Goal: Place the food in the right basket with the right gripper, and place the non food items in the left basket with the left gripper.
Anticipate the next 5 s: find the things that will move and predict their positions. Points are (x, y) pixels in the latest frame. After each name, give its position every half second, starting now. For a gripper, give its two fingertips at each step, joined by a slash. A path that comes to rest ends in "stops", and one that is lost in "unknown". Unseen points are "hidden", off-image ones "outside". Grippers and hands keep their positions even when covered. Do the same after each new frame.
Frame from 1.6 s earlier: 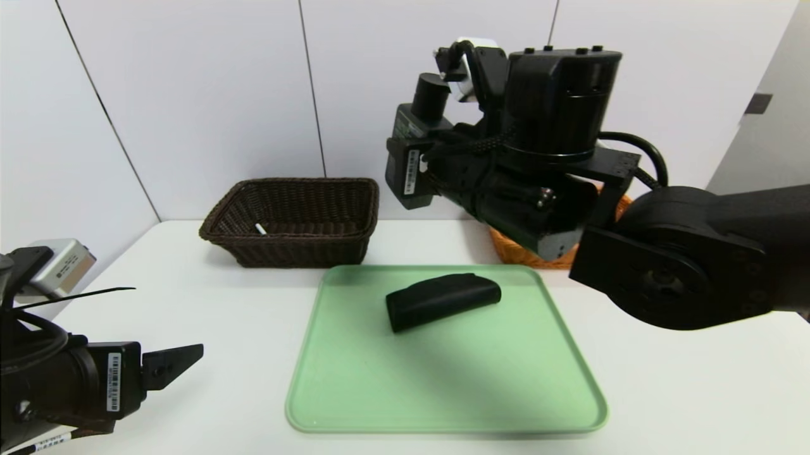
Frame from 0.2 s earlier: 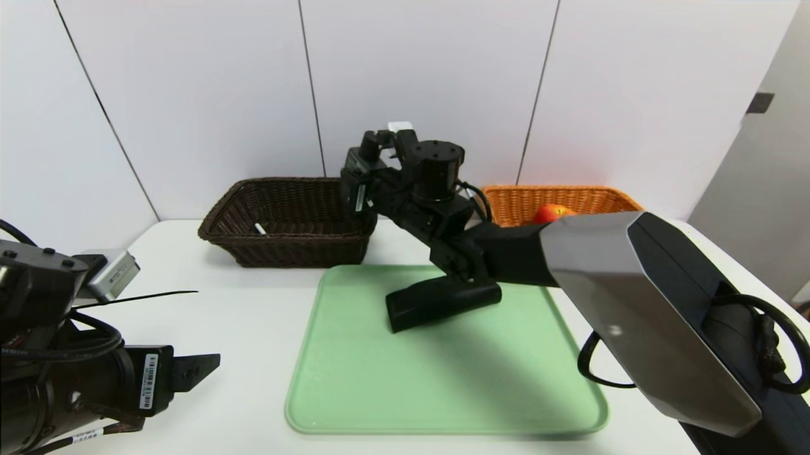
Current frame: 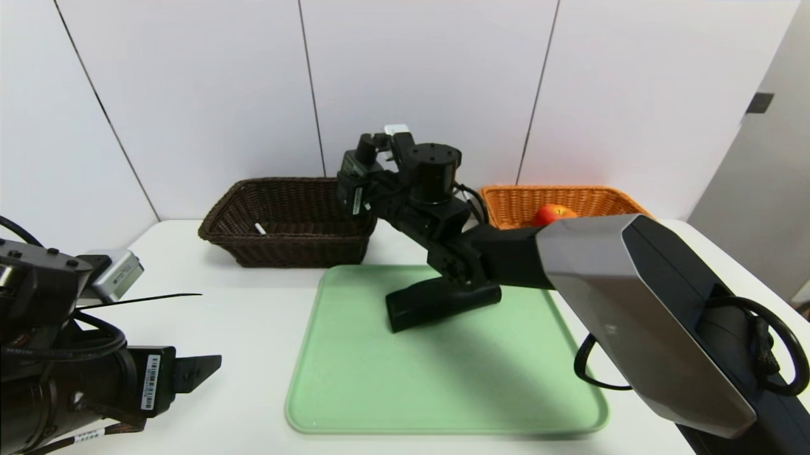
black and green box: (348, 183) (341, 194) (334, 204) (316, 220) (312, 225) (313, 225) (313, 225) hidden hidden hidden hidden
left gripper: (221, 361)/(216, 359) (223, 362)/(218, 359) (225, 363)/(220, 360) (225, 362)/(220, 359) (223, 340)/(219, 339) (252, 290)/(247, 289) (339, 254)/(334, 252) (411, 259)/(406, 257) (447, 296)/(437, 289) (461, 311)/(437, 290) (466, 311)/(432, 286)
right gripper: (337, 179)/(353, 176) (329, 191)/(346, 186) (321, 202)/(338, 196) (318, 193)/(336, 188) (336, 148)/(350, 148) (384, 81)/(393, 84) (474, 67)/(481, 68) (577, 114)/(586, 114) (616, 143)/(629, 142) (630, 136)/(659, 134) (644, 133)/(707, 136)

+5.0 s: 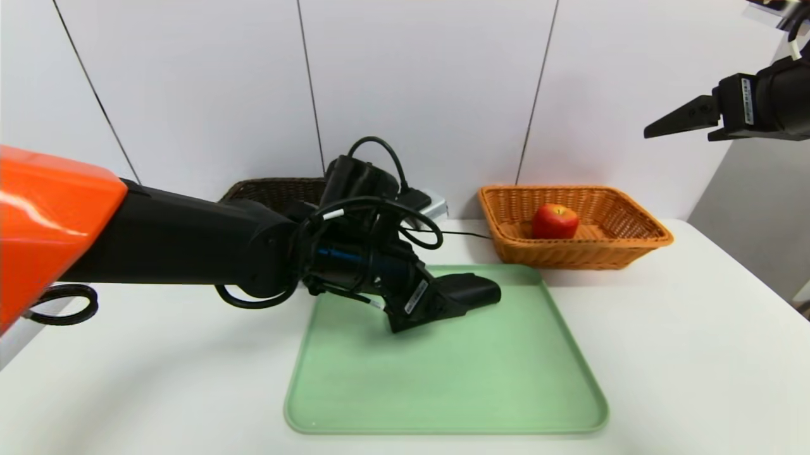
black glasses case: (442, 301) (442, 301) (442, 301) (442, 301) (442, 301) (443, 300) (445, 299) (445, 297) (448, 285) (453, 246) (432, 192)
left gripper: (466, 311)/(432, 286) (462, 314)/(429, 287) (459, 316)/(427, 287) (456, 319)/(426, 288) (458, 319)/(427, 288) (457, 318)/(430, 289) (450, 313)/(434, 291) (448, 306)/(435, 290) (453, 291)/(440, 279) (464, 251)/(449, 242) (447, 196)/(431, 190)
right gripper: (644, 133)/(707, 136) (641, 149)/(704, 153) (638, 164)/(700, 169) (635, 177)/(698, 182) (636, 175)/(699, 180) (637, 174)/(700, 179) (638, 173)/(701, 178) (640, 173)/(704, 178) (643, 174)/(706, 178) (647, 174)/(711, 178) (652, 174)/(717, 178)

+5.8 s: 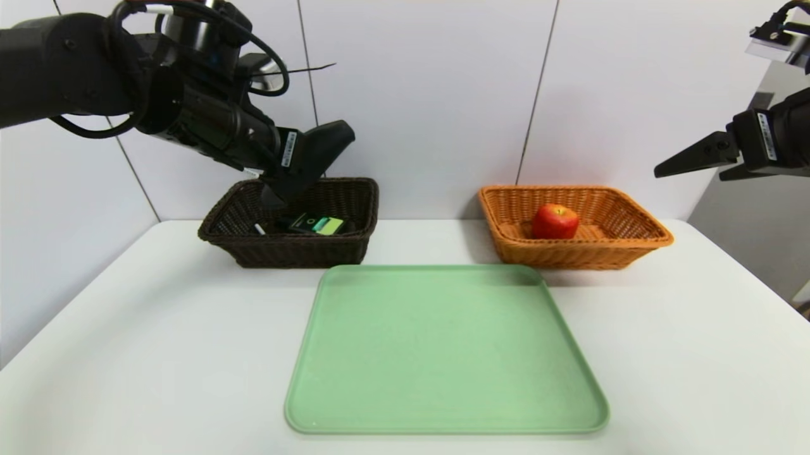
black glasses case: (308, 162) (308, 178) (300, 193) (295, 199) stops
left gripper: (318, 162)/(304, 157) (315, 180)/(303, 173) (308, 195)/(295, 188) (303, 200)/(290, 193) (305, 202)/(288, 191) (310, 198)/(286, 182) (317, 177)/(291, 165) (316, 167)/(291, 159) (307, 170)/(286, 166) (89, 224)/(66, 223) outside
right gripper: (654, 172)/(719, 177) (652, 174)/(717, 179) (648, 178)/(713, 183) (645, 179)/(709, 183) (643, 180)/(707, 184) (645, 181)/(709, 185) (647, 182)/(711, 185) (663, 185)/(729, 189) (696, 191)/(764, 195) outside outside

